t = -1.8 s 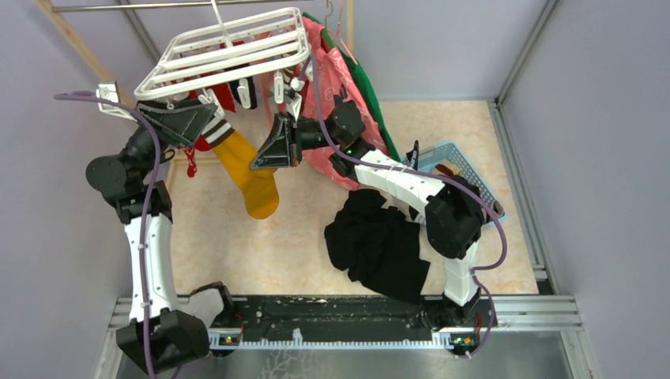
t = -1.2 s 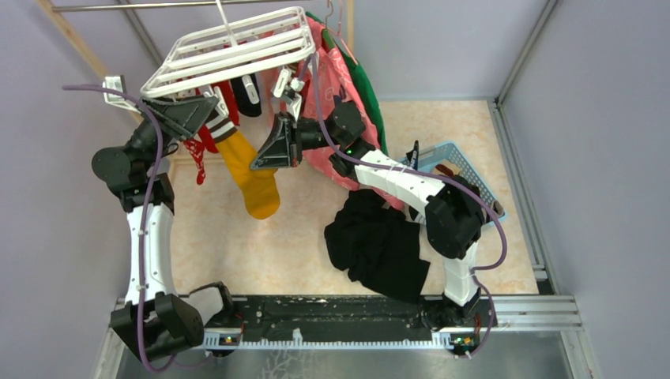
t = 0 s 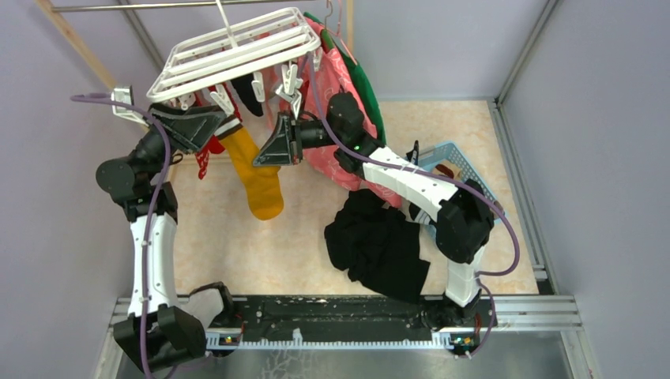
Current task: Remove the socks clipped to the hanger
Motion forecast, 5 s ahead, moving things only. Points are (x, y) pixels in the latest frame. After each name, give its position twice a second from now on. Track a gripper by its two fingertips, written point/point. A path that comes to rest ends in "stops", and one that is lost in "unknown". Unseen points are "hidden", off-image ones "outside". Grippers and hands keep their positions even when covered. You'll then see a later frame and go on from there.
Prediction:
mustard yellow sock with striped cuff: (253, 170) (254, 170) (251, 159) (251, 155) (252, 155) (253, 151) (255, 150) (253, 155) (251, 160) (252, 164) (256, 177)
red sock with white pattern: (203, 141) (199, 145) (203, 146) (206, 146) (209, 152) (206, 150) (206, 155) (207, 149) (208, 151) (210, 139) (208, 147)
robot's left gripper: (220, 106)/(223, 111) (227, 117)/(230, 122) (231, 121)/(231, 121) (235, 119)/(235, 119) (235, 117)/(235, 117) (234, 116)/(234, 116) (236, 117)/(236, 117) (236, 119)/(236, 119) (238, 124)/(238, 124) stops
robot's right gripper: (251, 164)/(251, 163) (252, 163)/(252, 162) (264, 162)/(264, 151) (258, 131)/(256, 117) (247, 110)/(243, 98) (226, 103)/(224, 87) (216, 96)/(216, 84) (213, 92)/(213, 89) (220, 104)/(221, 89) (253, 110)/(256, 100) (280, 117)/(285, 108)

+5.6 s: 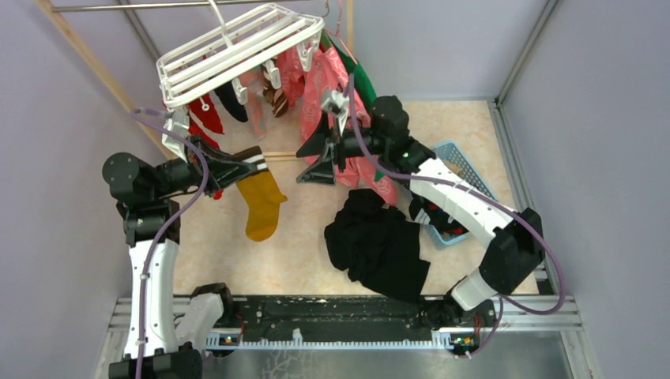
mustard yellow sock with striped cuff: (261, 194) (266, 201) (270, 204) (334, 196) (413, 187) (427, 194) (437, 193) stops
red sock with white pattern: (206, 157) (199, 147) (196, 145) (196, 145) (196, 145) (197, 146) (197, 145) (197, 145) (196, 145) (213, 145) (240, 149)
robot's left gripper: (256, 164)/(256, 164) (262, 176)/(262, 176) (261, 173)/(261, 175) (244, 141)/(255, 164) (239, 138)/(254, 159) (235, 138)/(253, 160) (212, 137)/(241, 158) (179, 137)/(217, 160) (150, 131)/(184, 139) (189, 126)/(192, 127) (234, 137)/(234, 137)
robot's right gripper: (296, 179)/(296, 155) (281, 216)/(279, 197) (280, 210)/(280, 210) (341, 187)/(341, 186) (421, 157)/(422, 156) (437, 187)/(437, 186) (452, 191)/(463, 186) (441, 159)/(467, 144) (424, 166)/(448, 150) (416, 167)/(437, 151) (387, 151)/(404, 126)

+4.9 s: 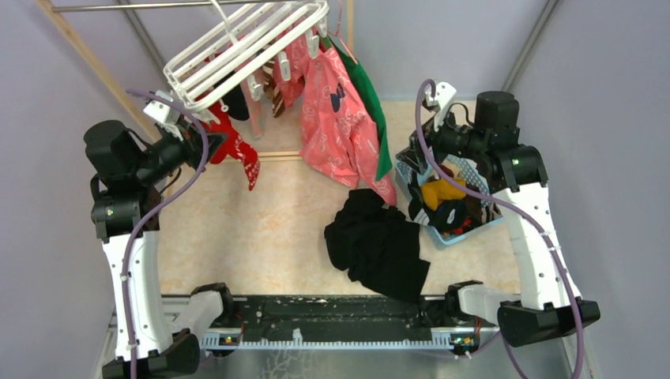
red sock with white pattern: (236, 147) (252, 154) (254, 153) (253, 155) (250, 162) (244, 169) (247, 176) (260, 176) stops
robot's left gripper: (225, 133)/(226, 133) (245, 137)/(246, 138) (248, 136)/(249, 137) (243, 136)/(250, 143) (201, 119)/(229, 132) (191, 118)/(217, 125) (204, 125)/(232, 142) (208, 127)/(235, 151) (159, 91)/(198, 126) (177, 80)/(202, 112) (196, 81)/(210, 100)
robot's right gripper: (397, 154)/(415, 131) (318, 159)/(328, 127) (258, 174)/(267, 142) (256, 159)/(257, 156) (251, 168)/(252, 167) (244, 174)/(245, 173) (247, 185)/(247, 184) (262, 176)/(262, 175) (261, 182)/(261, 180) stops

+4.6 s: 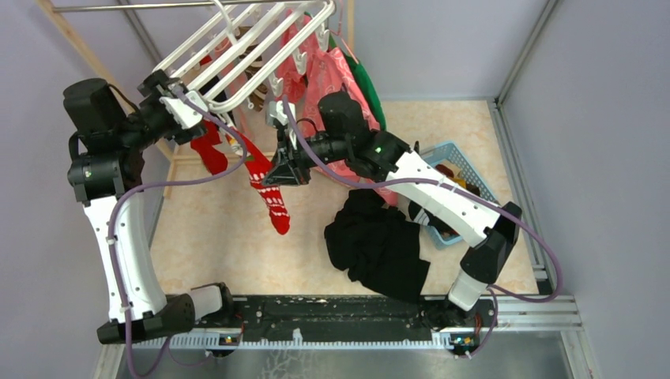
red sock with white pattern: (263, 179) (258, 176) (248, 168) (234, 168) (215, 146) (222, 160) (238, 157) (247, 157) (248, 157) (253, 162) (254, 161)
white plastic clip hanger: (242, 50) (240, 49) (234, 49) (210, 52) (212, 50) (214, 49) (216, 45) (219, 41) (225, 40) stops
robot's left gripper: (179, 79)/(203, 111) (197, 83)/(210, 100) (186, 87)/(189, 92) (167, 91)/(171, 96) (187, 97)/(204, 120) (207, 100)/(221, 118) (232, 90)/(243, 107) (260, 78)/(273, 98) (268, 77)/(282, 95) (273, 85)/(286, 99) (265, 82)/(284, 100)
robot's right gripper: (261, 183)/(261, 181) (261, 184)/(261, 181) (259, 184)/(259, 178) (251, 186)/(253, 177) (259, 170)/(261, 163) (264, 171)/(267, 163) (274, 164)/(277, 155) (275, 167)/(281, 148) (262, 151)/(271, 131) (262, 148)/(266, 134) (261, 144)/(261, 144)

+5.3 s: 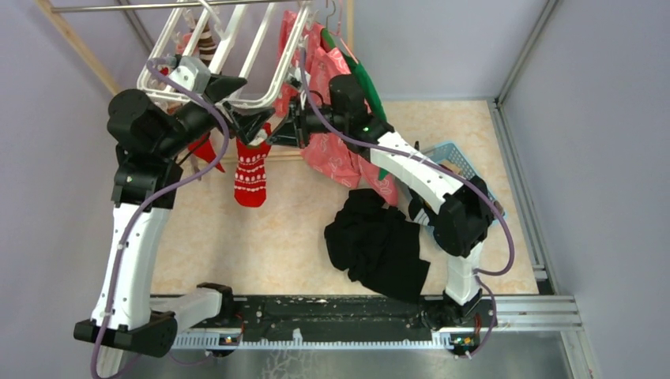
red sock with white pattern: (251, 165) (265, 163) (273, 162) (276, 160) (277, 163) (279, 166) (278, 168) (277, 169) (276, 170) (274, 175) (276, 180)
robot's left gripper: (245, 79)/(272, 105) (233, 109)/(258, 135) (248, 128)/(270, 149) (263, 131)/(278, 150) (274, 148)/(274, 148) (274, 149)/(274, 149) (275, 151)/(275, 151) (275, 152)/(275, 152) (274, 154)/(274, 154) (272, 163)/(272, 163) (274, 166)/(274, 166)
robot's right gripper: (266, 141)/(266, 140) (276, 141)/(276, 141) (280, 144)/(280, 144) (280, 145)/(280, 144) (276, 145)/(278, 136) (260, 135)/(263, 120) (245, 132)/(247, 119) (242, 124)/(243, 116) (242, 118)/(243, 115) (259, 134)/(264, 122) (280, 162)/(283, 147)

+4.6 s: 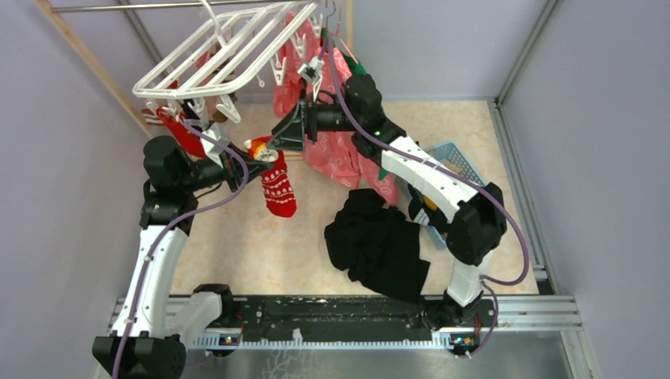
red sock with white pattern: (273, 177) (276, 181) (277, 184) (324, 183) (398, 178) (447, 186) (451, 187) (444, 190) stops
robot's left gripper: (273, 163)/(273, 163) (275, 168)/(275, 168) (275, 169)/(276, 171) (255, 152)/(268, 179) (233, 147)/(255, 175) (218, 155)/(245, 177) (185, 160)/(220, 171) (205, 180)/(236, 191) (168, 159)/(208, 171) (115, 109)/(163, 120) (148, 82)/(173, 93)
robot's right gripper: (266, 145)/(271, 132) (279, 162)/(282, 148) (273, 162)/(273, 162) (314, 151)/(314, 151) (409, 141)/(410, 141) (448, 154)/(448, 154) (441, 173)/(462, 163) (414, 162)/(437, 144) (404, 176)/(425, 158) stops

